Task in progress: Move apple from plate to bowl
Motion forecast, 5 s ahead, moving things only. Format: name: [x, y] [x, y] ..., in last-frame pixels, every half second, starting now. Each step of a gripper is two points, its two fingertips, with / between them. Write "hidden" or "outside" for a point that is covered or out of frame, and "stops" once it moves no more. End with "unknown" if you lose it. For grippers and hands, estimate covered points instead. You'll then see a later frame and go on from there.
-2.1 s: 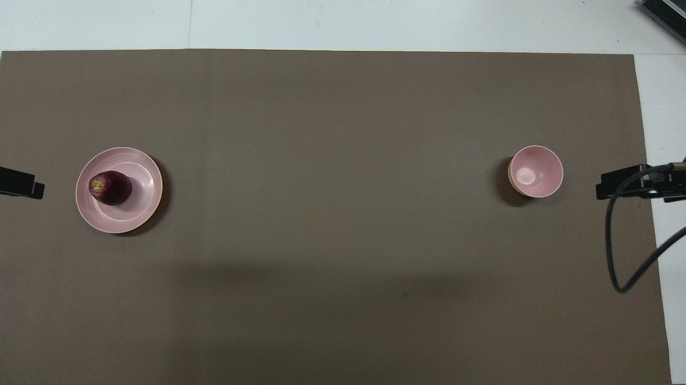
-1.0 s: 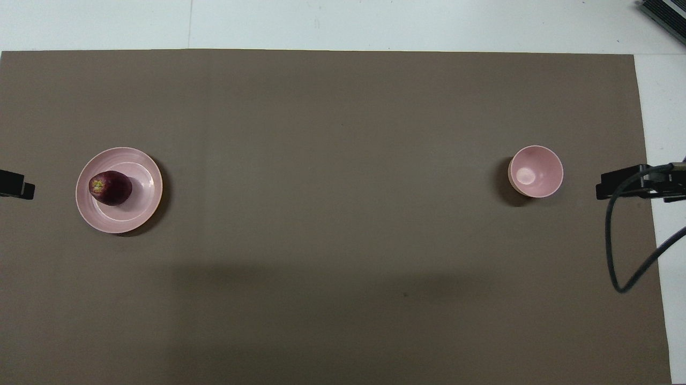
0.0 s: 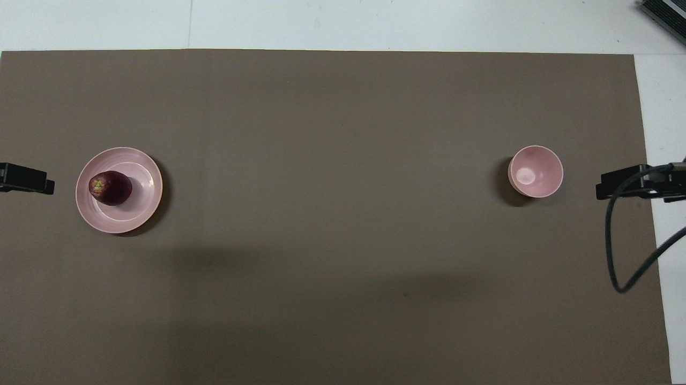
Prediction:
dark red apple: [110, 187] [110, 187] [110, 187] [110, 187] [108, 195] [97, 180] [122, 169] [152, 144] [175, 131] [223, 137] [274, 160]
robot's left gripper: [49, 187]/outside [68, 184]/[17, 186] [94, 186]/[49, 187] [124, 184]/[84, 185] [125, 191]/[93, 194] [111, 175]/[78, 182] [132, 161]/[102, 174] [166, 131]/[142, 152] [183, 112]/[167, 141] [234, 115]/[225, 152] [285, 140]/[272, 181]
robot's right gripper: [667, 194]/[604, 191] [667, 194]/[604, 191] [667, 194]/[604, 191] [667, 194]/[604, 191] [667, 194]/[604, 191] [667, 194]/[604, 191] [667, 194]/[604, 191] [664, 201]/[600, 198] [612, 184]/[558, 185] [511, 190]/[469, 189] [456, 195]/[426, 183]

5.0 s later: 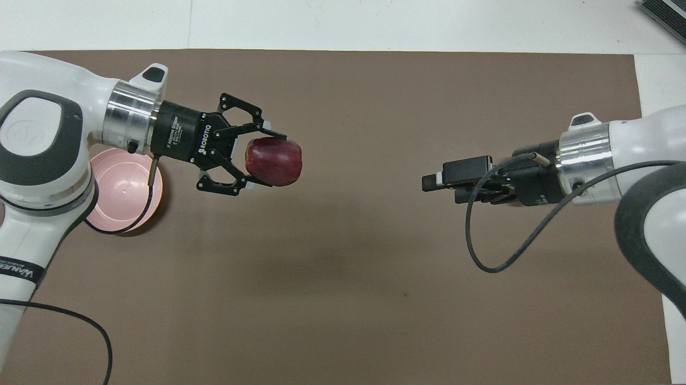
dark red apple: [273, 160] [329, 158] [379, 173] [401, 201] [407, 207] [409, 207] [409, 206] [424, 204] [486, 203] [539, 199] [562, 185]
robot's left gripper: [284, 139]/[272, 181] [336, 134]/[327, 181] [389, 147]/[381, 195] [412, 176]/[401, 225] [417, 181]/[405, 230] [418, 179]/[407, 228] [418, 178]/[407, 227] [419, 176]/[407, 232] [373, 180]/[352, 232] [289, 165]/[264, 207] [199, 146]/[174, 185]
robot's right gripper: [456, 195]/[426, 183] [412, 194]/[389, 167] [407, 199]/[383, 172] [410, 199]/[388, 171] [412, 203]/[390, 175] [415, 213]/[393, 186] [414, 211]/[394, 187] [417, 210]/[398, 185] [491, 207]/[471, 187] [555, 203]/[520, 196] [588, 171]/[549, 179]

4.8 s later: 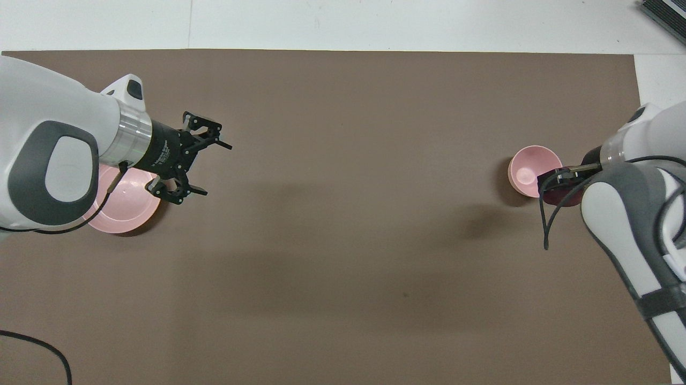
dark red apple: [561, 187] [564, 182] [556, 178] [546, 177] [541, 175] [536, 169] stops
robot's left gripper: [228, 148]/[206, 190] [171, 143]/[139, 174] [144, 143]/[101, 155] [118, 143]/[68, 133] [85, 145]/[28, 129] [70, 145]/[12, 132] [70, 145]/[11, 132] [103, 155]/[46, 147] [88, 163]/[32, 159] stops
robot's right gripper: [581, 183]/[542, 187] [584, 166]/[545, 177] [574, 169]/[538, 180] [564, 171]/[528, 180] [561, 173]/[526, 181] [563, 170]/[523, 178] [574, 162]/[530, 168] [619, 180]/[565, 183] [683, 197]/[617, 197] stops

